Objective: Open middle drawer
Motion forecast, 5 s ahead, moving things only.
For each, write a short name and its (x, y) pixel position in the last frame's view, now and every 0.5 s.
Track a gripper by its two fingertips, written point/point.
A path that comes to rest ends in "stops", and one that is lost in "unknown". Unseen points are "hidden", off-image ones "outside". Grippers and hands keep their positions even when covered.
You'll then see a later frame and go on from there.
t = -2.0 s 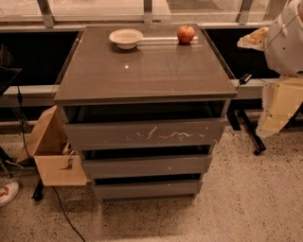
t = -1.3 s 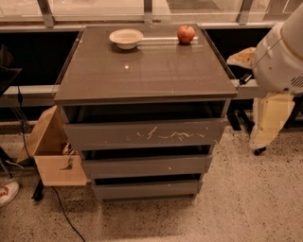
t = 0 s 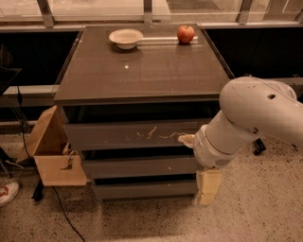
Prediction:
robot gripper: (178, 138)/(201, 204) (177, 146)/(196, 206) (176, 154)/(191, 207) (175, 159)/(187, 207) (175, 158)/(185, 204) (174, 158)/(183, 202) (176, 154)/(183, 197) (175, 151)/(181, 193) (174, 152)/(178, 190) (173, 156)/(175, 185) (173, 166)/(174, 174)

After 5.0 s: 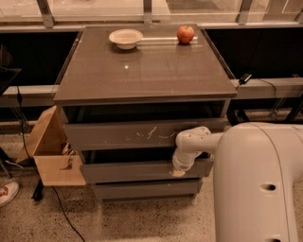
gray drawer: (147, 167) (147, 172) (147, 173) (147, 173) (147, 171) (147, 173) (147, 174) (148, 179) (148, 181) stops
robot gripper: (173, 166)/(174, 174) (175, 173)/(175, 182) (175, 175)/(175, 184) (175, 172)/(175, 187) (174, 163)/(178, 195) (174, 164)/(180, 207) (175, 169)/(179, 207) (176, 184)/(178, 201) (176, 183)/(178, 205) (174, 176)/(179, 213) (172, 173)/(182, 217)

